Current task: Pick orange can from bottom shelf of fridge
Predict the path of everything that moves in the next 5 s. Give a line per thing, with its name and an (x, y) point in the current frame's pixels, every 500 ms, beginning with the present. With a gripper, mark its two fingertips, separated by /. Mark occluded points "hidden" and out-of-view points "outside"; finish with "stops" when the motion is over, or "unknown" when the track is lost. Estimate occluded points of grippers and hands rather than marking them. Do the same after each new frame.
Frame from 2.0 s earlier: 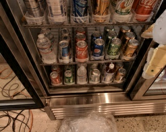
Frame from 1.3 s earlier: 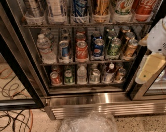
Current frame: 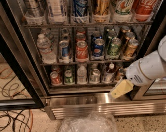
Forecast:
robot gripper: (110, 96)/(125, 70) (97, 99)/(117, 80) (89, 98)/(113, 85) (90, 95)/(114, 84) (89, 95)/(113, 85) (94, 101)/(116, 93) (101, 106)/(121, 102) (102, 103)/(123, 100) (104, 100)/(125, 99) (105, 96)/(130, 98) (106, 93)/(132, 97)

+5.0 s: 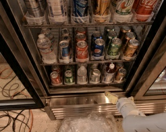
robot gripper: (106, 93)/(132, 97) (105, 90)/(131, 96) (104, 89)/(131, 96) (108, 87)/(124, 91) (111, 87)/(117, 88) (111, 85)/(119, 88) (112, 83)/(121, 87) (112, 82)/(122, 86) (113, 81)/(122, 85) (113, 81)/(122, 84) (113, 80)/(122, 84)

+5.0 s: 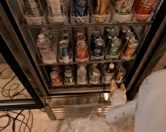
robot gripper: (113, 80)/(122, 84) (114, 78)/(123, 81) (115, 76)/(125, 79) (116, 75)/(125, 79) (116, 74)/(125, 78) (116, 73)/(126, 76) (115, 72)/(126, 75) (115, 71)/(126, 74) stops

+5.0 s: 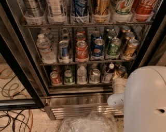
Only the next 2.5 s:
orange can: (120, 72) (122, 71) (124, 70) (124, 72) stops
robot gripper: (115, 70)/(126, 73) (117, 69)/(128, 73) (119, 68)/(130, 72) (118, 70)/(129, 74) (117, 72)/(129, 75) (117, 72)/(129, 76)

